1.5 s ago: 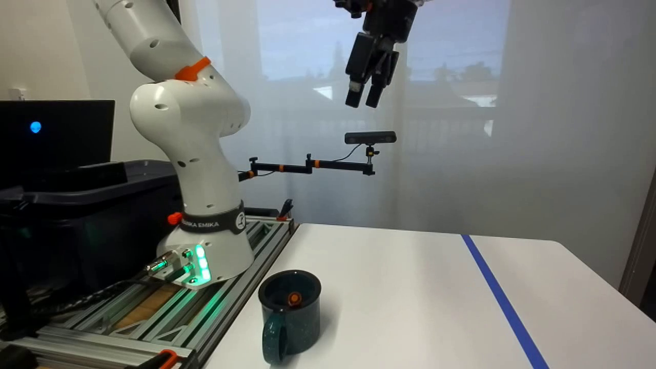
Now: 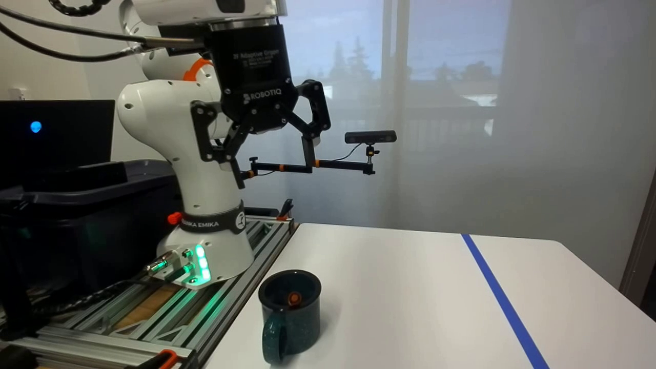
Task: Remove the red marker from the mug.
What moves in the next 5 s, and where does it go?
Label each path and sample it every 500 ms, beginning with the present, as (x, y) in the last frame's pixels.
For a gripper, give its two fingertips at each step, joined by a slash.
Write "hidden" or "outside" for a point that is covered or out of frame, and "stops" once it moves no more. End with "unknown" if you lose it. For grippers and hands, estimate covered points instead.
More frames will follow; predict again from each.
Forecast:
gripper: (241, 187)/(306, 167) (276, 219)/(335, 196) (292, 250)/(348, 232) (292, 276)/(350, 262) (278, 283)/(333, 270) (266, 289)/(316, 279) (270, 295)/(306, 288) (277, 312)/(305, 306) (277, 306)/(305, 301) (282, 296)/(297, 293) (283, 296)/(297, 294)

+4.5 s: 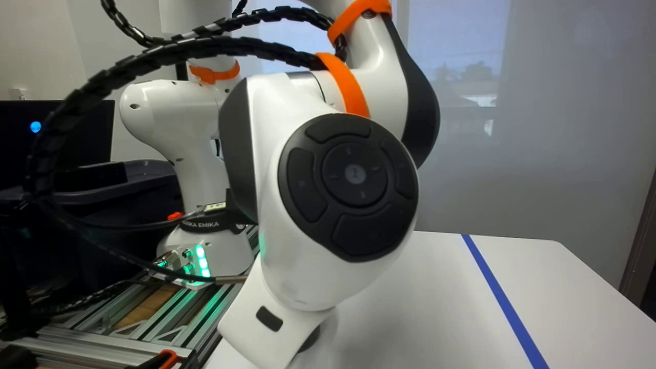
gripper: (281, 297)/(299, 293) (283, 296)/(297, 294) (284, 296)/(295, 294) (291, 249)/(301, 246) (317, 196)/(328, 193) (339, 217)/(350, 213) (352, 263)/(362, 259) (354, 300)/(364, 297) (364, 350)/(375, 346) (358, 364)/(390, 346) (365, 329)/(393, 299)

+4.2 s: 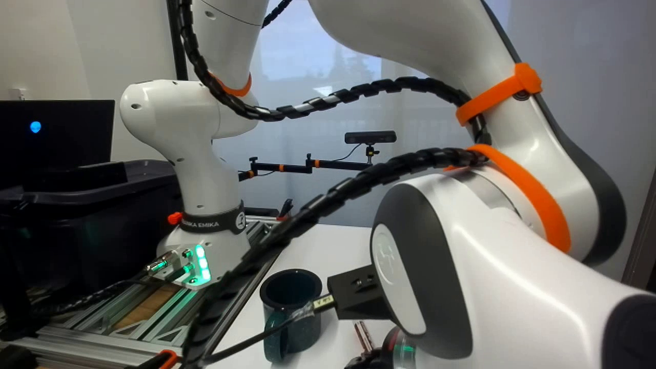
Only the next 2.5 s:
gripper: (363, 361)/(382, 353) (356, 354)/(391, 328) (376, 313)/(399, 284) (391, 263)/(404, 240) (387, 244)/(399, 222) (387, 244)/(399, 222)

